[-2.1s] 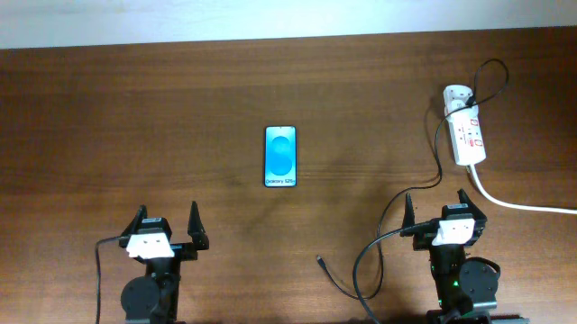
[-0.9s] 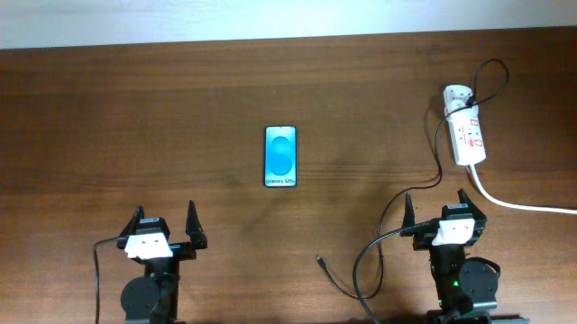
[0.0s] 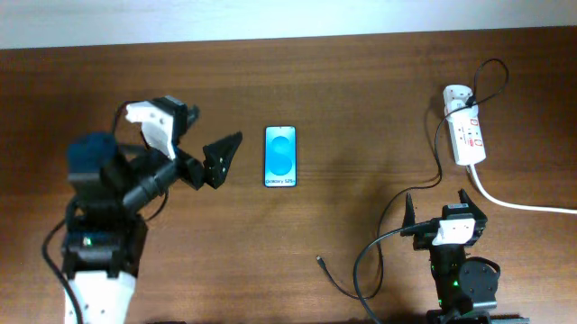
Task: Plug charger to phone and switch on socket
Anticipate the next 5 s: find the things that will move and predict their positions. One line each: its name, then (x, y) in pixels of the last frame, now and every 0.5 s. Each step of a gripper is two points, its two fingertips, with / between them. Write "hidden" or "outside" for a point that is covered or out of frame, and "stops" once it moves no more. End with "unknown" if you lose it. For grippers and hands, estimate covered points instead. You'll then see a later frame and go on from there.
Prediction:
robot's left gripper: (196, 112)/(237, 134) (238, 139)/(281, 142) (249, 134)/(290, 132) (256, 136)/(296, 133) (255, 139)/(294, 136) (259, 148)/(298, 146) (260, 149)/(298, 146) (262, 156)/(300, 154) stops

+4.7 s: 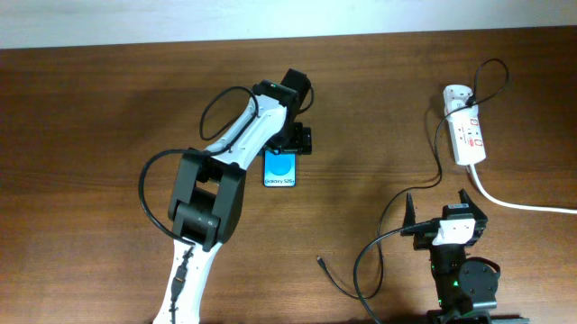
robot's left gripper: (264, 155)/(301, 153) (259, 155)/(297, 153) (260, 157)/(298, 156) (264, 158)/(301, 157) (265, 158)/(300, 157) (264, 158)/(302, 157) (261, 157)/(299, 156) (264, 157)/(295, 156) (260, 163)/(291, 162) (260, 161)/(290, 158) (261, 157)/(294, 154)

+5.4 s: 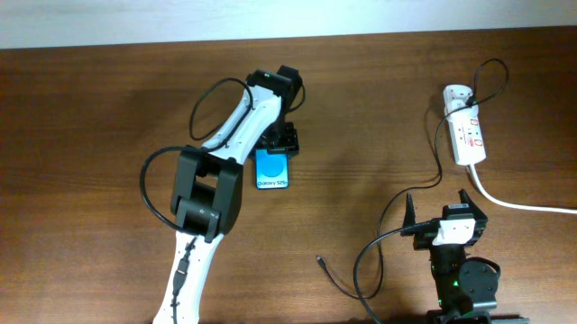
blue-screen smartphone: (270, 157) (278, 129) (269, 98) (268, 97) (268, 97) (268, 97) (268, 97) (268, 97) hidden hidden hidden
robot's left gripper: (259, 159)/(288, 157) (292, 136)/(307, 115) (269, 107)/(268, 76) stops
robot's right gripper: (410, 195)/(460, 191) (410, 195)/(460, 191) (410, 195)/(460, 191) (410, 195)/(460, 191) (410, 195)/(460, 191) (410, 195)/(460, 191) (410, 195)/(460, 191) (365, 220)/(405, 189) (361, 177)/(393, 144) (302, 143)/(339, 139) (255, 113)/(297, 111)

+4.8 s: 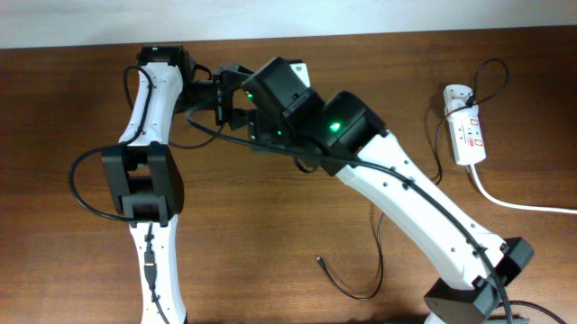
robot's left gripper: (269, 112)/(268, 78) (269, 112)/(268, 78) (267, 112)/(266, 77) (267, 112)/(266, 77) (267, 112)/(266, 77) (267, 114)/(266, 74) (267, 116)/(266, 71) (267, 110)/(266, 70) (267, 103)/(266, 75) (267, 99)/(266, 78) (267, 97)/(266, 80)
robot's right gripper: (260, 126)/(304, 120) (257, 110)/(286, 109) (263, 105)/(279, 105) (262, 106)/(277, 106) (265, 106)/(271, 106) (268, 105)/(269, 105) (278, 98)/(278, 99) (284, 97)/(284, 98) (275, 94)/(275, 95) (271, 98)/(271, 99) (271, 98)/(271, 99)

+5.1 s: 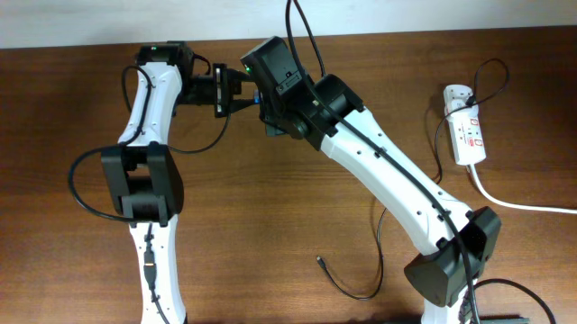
blue-screen smartphone: (258, 95) (259, 95) (256, 105) (194, 102) (192, 103) (192, 103) (192, 103) (192, 103) (202, 86) (224, 51) (236, 45)
black charger cable: (411, 188) (411, 188) (411, 188) (411, 188) (411, 188) (411, 188) (411, 188) (411, 188) (410, 178) (401, 152) (373, 133)
robot's left gripper: (268, 98)/(267, 80) (269, 90)/(269, 90) (264, 103)/(264, 103) (185, 85)/(186, 84) (184, 85)/(185, 85) (184, 85)/(185, 85) (184, 85)/(185, 85) (184, 85)/(185, 85) (186, 85)/(186, 85) (217, 39)/(217, 39) (226, 34)/(226, 34)
robot's right gripper: (271, 98)/(271, 99) (268, 85)/(272, 103) (368, 132)/(422, 144) (326, 246)/(352, 240) (323, 271)/(336, 270) (319, 273)/(330, 272) (322, 274)/(332, 273) (323, 274)/(333, 273) (325, 274)/(325, 274) (300, 172)/(301, 172) (256, 137)/(256, 137)

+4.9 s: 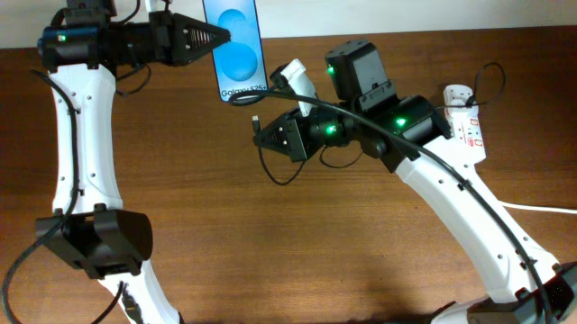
blue-screen smartphone: (234, 45) (241, 47) (247, 49) (248, 49) (249, 49) (250, 49) (249, 49) (250, 49) (251, 50) (254, 71) (262, 121)
black charger cable: (373, 133) (371, 131) (372, 129) (372, 129) (372, 129) (372, 129) (372, 128) (373, 128) (374, 128) (375, 135) (377, 154)
robot's left gripper: (226, 34)/(226, 34) (233, 36)/(233, 36) (239, 37)/(239, 37) (240, 37)/(240, 37) (240, 38)/(240, 38) (241, 38)/(241, 38) (241, 38)/(241, 38) (242, 38)/(242, 38) (245, 39)/(245, 39) (244, 42)/(244, 42) (238, 90)/(239, 90)
robot's right gripper: (258, 141)/(258, 140) (254, 132)/(254, 132) (258, 128)/(258, 128) (257, 129)/(258, 129) (257, 130)/(257, 130) (258, 129)/(258, 129) (257, 128)/(257, 128) (257, 127)/(257, 127) (260, 125)/(261, 125) (260, 118)/(263, 117) (265, 143)/(298, 139)

